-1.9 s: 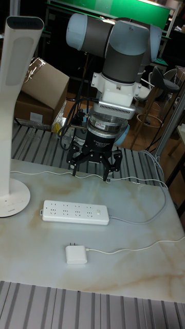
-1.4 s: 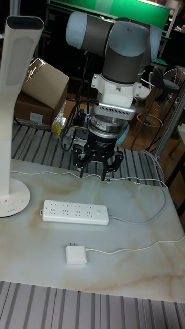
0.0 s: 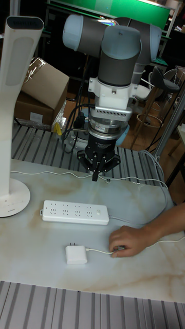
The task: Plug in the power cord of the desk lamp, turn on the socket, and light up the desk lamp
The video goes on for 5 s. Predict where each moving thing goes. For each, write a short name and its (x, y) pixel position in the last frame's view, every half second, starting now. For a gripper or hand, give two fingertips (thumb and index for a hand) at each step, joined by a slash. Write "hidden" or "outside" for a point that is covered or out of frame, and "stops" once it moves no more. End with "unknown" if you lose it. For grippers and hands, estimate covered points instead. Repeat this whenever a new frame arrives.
white power adapter plug: (76, 254) (78, 254) (112, 249) (125, 247) (136, 246) (129, 247) (109, 250) (89, 253) (81, 254) stops
black two-finger gripper: (93, 181)/(96, 181) (92, 181)/(94, 181) (90, 180)/(92, 180) (93, 184)/(95, 184) (96, 192)/(98, 192) (101, 206)/(103, 207) (107, 216)/(109, 217) (113, 226)/(115, 226) (111, 226)/(113, 227) (108, 225)/(110, 225) (101, 225)/(103, 226)
human hand: (113, 256)/(111, 251) (112, 252)/(111, 248) (144, 244)/(143, 241) (156, 244)/(155, 240) (166, 243)/(165, 239) (159, 246)/(158, 242) (142, 253)/(142, 249) (125, 259)/(125, 256) (117, 262)/(118, 258) stops

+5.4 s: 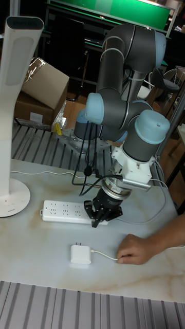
white power adapter plug: (81, 254) (81, 254) (80, 251) (80, 250) (81, 251) (82, 248) (82, 243) (80, 243) (78, 245) (84, 235) (90, 227)
black two-finger gripper: (93, 227)/(95, 227) (82, 232)/(84, 233) (80, 235)/(82, 235) (81, 234)/(84, 233) (81, 229)/(85, 228) (79, 221)/(82, 220) (78, 211)/(81, 211) (79, 212)/(83, 211) (81, 216)/(86, 212) (83, 220)/(89, 215) (86, 224)/(92, 217)
human hand: (118, 261)/(118, 258) (118, 261)/(118, 257) (115, 245)/(116, 246) (114, 235)/(114, 237) (110, 242)/(108, 237) (96, 249)/(87, 239) (91, 246)/(88, 238) (90, 243)/(89, 244) (89, 243)/(87, 252) (95, 237)/(93, 246) (100, 233)/(98, 240)

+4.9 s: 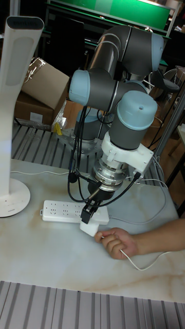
white power adapter plug: (90, 227) (91, 225) (92, 224) (91, 223) (90, 221) (86, 217) (82, 201) (77, 197) (69, 195) (63, 194) (60, 195)
black two-finger gripper: (85, 223)/(92, 217) (87, 227)/(93, 219) (88, 229)/(94, 220) (88, 227)/(93, 221) (86, 225)/(90, 220) (82, 221)/(86, 216) (80, 206)/(82, 200) (76, 202)/(78, 197) (68, 200)/(70, 195) (63, 199)/(64, 194) (60, 201)/(61, 195)
human hand: (100, 233)/(97, 241) (101, 232)/(99, 239) (102, 231)/(99, 238) (102, 229)/(100, 238) (112, 228)/(108, 237) (160, 230)/(148, 236) (171, 221)/(169, 223) (168, 223)/(165, 224) (164, 222)/(159, 222) (161, 222)/(156, 221) (161, 221)/(156, 221)

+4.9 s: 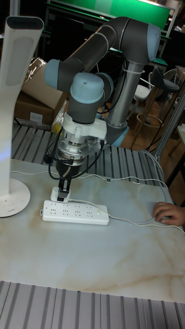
white power adapter plug: (60, 195) (60, 195) (60, 196) (60, 196) (61, 196) (61, 196) (58, 196) (58, 194) (58, 192) (57, 192) (57, 196)
black two-finger gripper: (60, 201)/(62, 195) (60, 201)/(61, 195) (60, 202)/(61, 196) (60, 202)/(61, 196) (61, 202)/(62, 196) (62, 202)/(62, 196) (59, 201)/(60, 196) (58, 200)/(59, 194) (57, 198)/(59, 193) (57, 198)/(58, 192) (57, 202)/(59, 196)

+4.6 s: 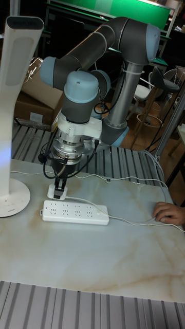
white power adapter plug: (57, 192) (58, 197) (58, 201) (58, 202) (58, 202) (58, 202) (57, 202) (57, 203) (57, 204) stops
black two-finger gripper: (57, 198)/(58, 193) (57, 203)/(59, 197) (58, 207)/(59, 202) (58, 208)/(59, 202) (58, 208)/(59, 202) (58, 208)/(59, 202) (58, 208)/(58, 202) (57, 209)/(58, 203) (57, 210)/(58, 204) stops

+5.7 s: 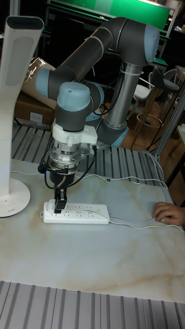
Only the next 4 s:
white power adapter plug: (58, 206) (58, 205) (58, 203) stops
black two-finger gripper: (58, 213)/(58, 205) (58, 203)/(60, 194) (58, 193)/(61, 184) (62, 188)/(65, 180) (77, 197)/(79, 191) (91, 205)/(94, 203) (100, 210)/(102, 210) (100, 212)/(102, 212) (99, 213)/(101, 214)
human hand: (161, 220)/(156, 221) (164, 224)/(160, 224) (167, 228)/(164, 228) (169, 232)/(165, 231) (165, 236)/(161, 236) (161, 241)/(157, 241) (158, 244)/(155, 244) stops

